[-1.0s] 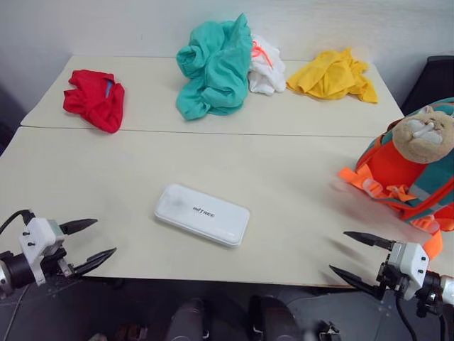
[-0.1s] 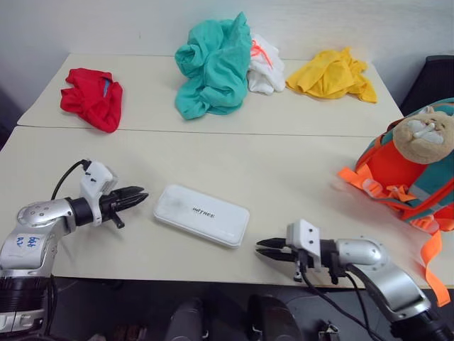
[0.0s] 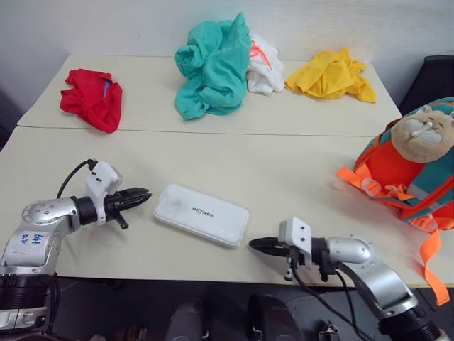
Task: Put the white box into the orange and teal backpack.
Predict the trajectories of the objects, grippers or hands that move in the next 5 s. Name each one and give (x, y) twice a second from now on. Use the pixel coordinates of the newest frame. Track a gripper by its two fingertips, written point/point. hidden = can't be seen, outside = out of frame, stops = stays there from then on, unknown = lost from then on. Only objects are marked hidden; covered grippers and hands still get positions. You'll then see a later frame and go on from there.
white box: (202, 215) (204, 212) (210, 212) (213, 212) (199, 212) (203, 217) (201, 204) (202, 209) (165, 202) (130, 198) (129, 185)
orange and teal backpack: (420, 169) (420, 169) (420, 169) (420, 169) (420, 169) (420, 169) (420, 169) (418, 167) (408, 157) (353, 151) (303, 154)
beige plush zipper charm: (423, 136) (423, 136) (423, 136) (423, 136) (423, 136) (423, 136) (423, 135) (412, 129) (379, 112) (298, 128) (247, 152)
left gripper: (149, 190)/(152, 194) (153, 205)/(155, 210) (143, 209)/(152, 216) (170, 201)/(178, 196) (180, 215)/(191, 212) (184, 223)/(190, 222) (181, 210)/(189, 214) (183, 215)/(190, 220) (152, 209)/(158, 213) (120, 205)/(126, 208) (119, 193)/(125, 196)
right gripper: (250, 242)/(249, 244) (252, 225)/(251, 227) (266, 218)/(265, 220) (260, 214)/(259, 216) (247, 219)/(246, 221) (285, 224)/(284, 227) (374, 231)/(360, 243) (440, 204)/(420, 217) (375, 159)/(358, 167) (299, 162)/(286, 171) (274, 188)/(264, 199)

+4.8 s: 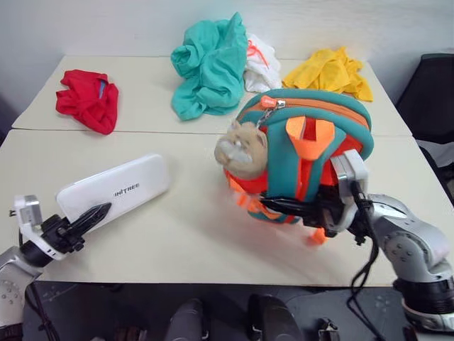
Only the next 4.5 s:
white box: (113, 193) (152, 173) (190, 152) hidden hidden hidden hidden hidden hidden hidden
orange and teal backpack: (302, 154) (305, 154) (309, 154) (311, 155) (313, 154) (309, 156) (310, 153) (311, 150) (307, 149) (305, 151)
beige plush zipper charm: (242, 151) (254, 155) (266, 159) (274, 162) (270, 158) (261, 160) (265, 153) (268, 146) (242, 151) (216, 166)
left gripper: (106, 201)/(111, 203) (138, 182)/(144, 185) (170, 163)/(177, 168) (211, 158)/(218, 164) (255, 148)/(260, 157) (273, 126)/(275, 153) (265, 130)/(271, 155) (257, 133)/(268, 157) (230, 146)/(239, 163) (209, 166)/(214, 173)
right gripper: (270, 189)/(260, 200) (280, 188)/(270, 198) (289, 186)/(281, 196) (290, 188)/(282, 197) (288, 189)/(280, 198) (286, 190)/(277, 200) (285, 187)/(276, 195) (284, 183)/(275, 191) stops

